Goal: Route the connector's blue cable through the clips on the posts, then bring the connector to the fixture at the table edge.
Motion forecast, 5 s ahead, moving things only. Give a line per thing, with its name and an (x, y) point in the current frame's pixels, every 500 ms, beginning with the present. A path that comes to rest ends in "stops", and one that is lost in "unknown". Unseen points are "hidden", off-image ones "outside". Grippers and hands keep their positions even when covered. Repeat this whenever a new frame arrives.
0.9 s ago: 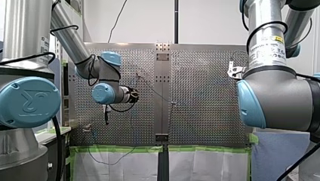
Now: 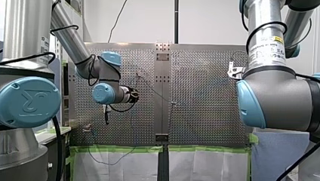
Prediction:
robot's right gripper: (237, 75) (237, 75) (237, 76) (237, 76) (237, 75) (239, 76) (243, 76) (250, 78) (245, 70) (236, 68) (226, 70)

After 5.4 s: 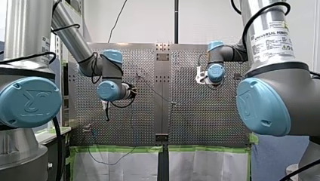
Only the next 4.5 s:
robot's left gripper: (133, 92) (131, 94) (130, 95) (126, 95) stops
robot's right gripper: (215, 81) (204, 87) (191, 88) (185, 92) (183, 98) stops

